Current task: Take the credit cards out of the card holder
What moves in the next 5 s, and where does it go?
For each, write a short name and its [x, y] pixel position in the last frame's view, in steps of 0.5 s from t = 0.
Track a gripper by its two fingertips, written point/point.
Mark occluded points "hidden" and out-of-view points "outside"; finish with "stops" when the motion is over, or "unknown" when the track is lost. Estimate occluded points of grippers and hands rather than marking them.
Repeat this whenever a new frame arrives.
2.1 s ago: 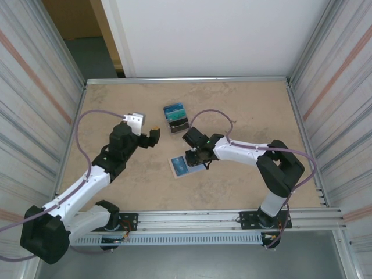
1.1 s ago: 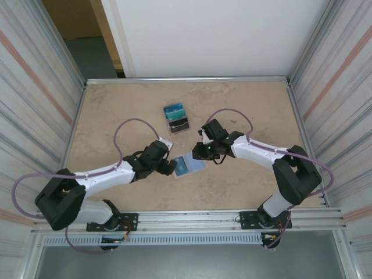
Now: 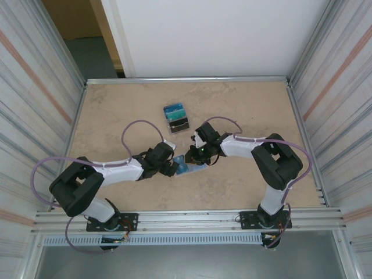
blue credit card: [181, 164] [181, 164] [181, 164] [181, 164] [181, 163] [184, 163] [187, 162] stops
robot's left gripper: [157, 154]/[174, 164] [158, 153]/[175, 163] [158, 153]/[175, 162] [158, 153]/[175, 162] [158, 152]/[175, 162] [158, 151]/[175, 161] [158, 151]/[175, 161] [160, 147]/[177, 157] [166, 149]/[182, 161] stops
robot's right gripper: [185, 161]/[187, 161] [185, 161]/[187, 161] [187, 162]/[189, 162] [186, 161]/[187, 161] [187, 162]/[187, 162] [190, 161]/[190, 161] [193, 160]/[193, 160] [194, 161]/[194, 161] [194, 161]/[194, 161] [196, 160]/[196, 160] [190, 161]/[192, 162]

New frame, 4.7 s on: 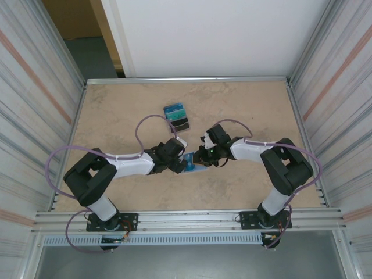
blue credit card: [189, 162] [189, 161] [192, 157] [191, 152] [188, 151] [189, 154] [185, 150] [184, 145] [184, 145] [188, 148] [191, 154]
robot's left gripper: [167, 149]/[182, 161] [167, 149]/[182, 161] [165, 143]/[182, 154] [163, 131]/[177, 144] [181, 139]/[184, 150] [187, 153]/[187, 153] [180, 150]/[180, 151] [177, 145]/[178, 145] [179, 146]/[180, 146] [176, 137]/[181, 149] [187, 138]/[189, 151]
robot's right gripper: [193, 161]/[195, 162] [191, 161]/[191, 161] [196, 158]/[196, 158] [195, 151]/[195, 151] [193, 150]/[193, 150] [195, 155]/[195, 154] [197, 152]/[205, 143] [193, 148]/[199, 140] [187, 146]/[187, 145] [192, 148]/[192, 148] [194, 155]/[194, 155]

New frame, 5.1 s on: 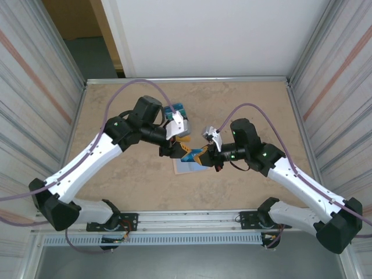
blue credit card: [191, 155] [191, 157] [184, 134] [177, 111] [175, 108] stops
robot's left gripper: [189, 141]/[190, 151] [192, 155]/[192, 155] [186, 140]/[186, 141] [175, 113]/[175, 114] [174, 104]/[174, 104] [173, 101]/[173, 102] [174, 106]/[174, 106] [173, 105]/[174, 108] [167, 94]/[170, 98] [139, 100]/[156, 111] [114, 130]/[135, 134]
robot's right gripper: [194, 156]/[194, 156] [193, 157]/[193, 157] [194, 157]/[201, 144] [200, 143]/[217, 132] [208, 133]/[229, 128] [213, 128]/[235, 125] [215, 127]/[236, 124] [215, 128]/[237, 125] [219, 128]/[241, 126] [242, 128]/[265, 132] [252, 132]/[274, 137]

